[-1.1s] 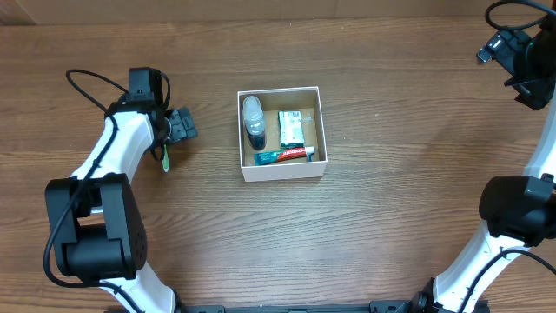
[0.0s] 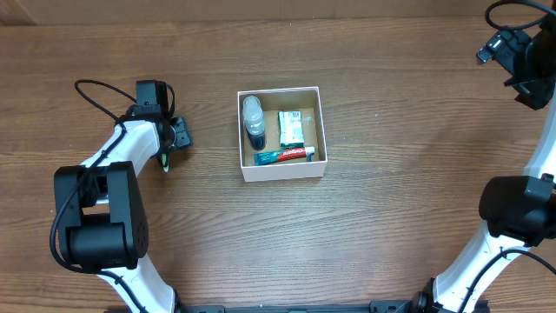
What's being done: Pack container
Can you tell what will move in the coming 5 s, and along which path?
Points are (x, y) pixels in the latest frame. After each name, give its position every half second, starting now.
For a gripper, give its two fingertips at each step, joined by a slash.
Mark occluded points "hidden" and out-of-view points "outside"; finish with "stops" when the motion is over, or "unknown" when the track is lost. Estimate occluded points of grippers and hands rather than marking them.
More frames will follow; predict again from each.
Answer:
green toothbrush: (163, 136) (163, 117) (161, 93) (230, 99) (279, 136) (293, 144) (287, 153) (279, 161) stops
robot's left gripper: (160, 144)/(185, 136) (173, 146)/(174, 145) (161, 105)/(162, 105) (249, 120)/(250, 120) (277, 139)/(277, 140) (288, 143)/(288, 143) (286, 139)/(286, 144) (284, 128)/(286, 149) (228, 113)/(270, 151) (143, 187)/(204, 198) (227, 178)/(269, 192)

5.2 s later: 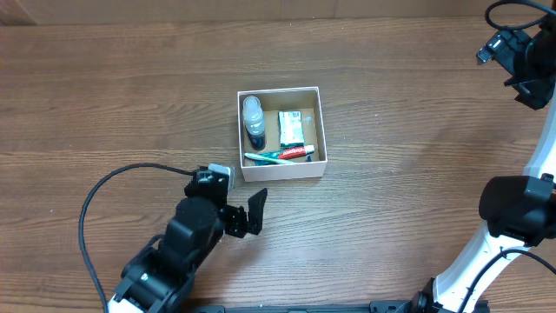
robot's left gripper: (222, 179)/(265, 190) (185, 175)/(227, 180) (166, 186)/(209, 190) (159, 180)/(205, 187) (152, 181)/(198, 185) stops
robot's right gripper: (480, 64)/(518, 96) (480, 64)/(518, 96) (480, 64)/(518, 96) (480, 64)/(518, 96) (479, 64)/(517, 96) (452, 74)/(510, 95) (483, 162)/(542, 169) (418, 174)/(472, 162) (402, 172)/(450, 162) (391, 178)/(434, 173) (394, 177)/(438, 174)

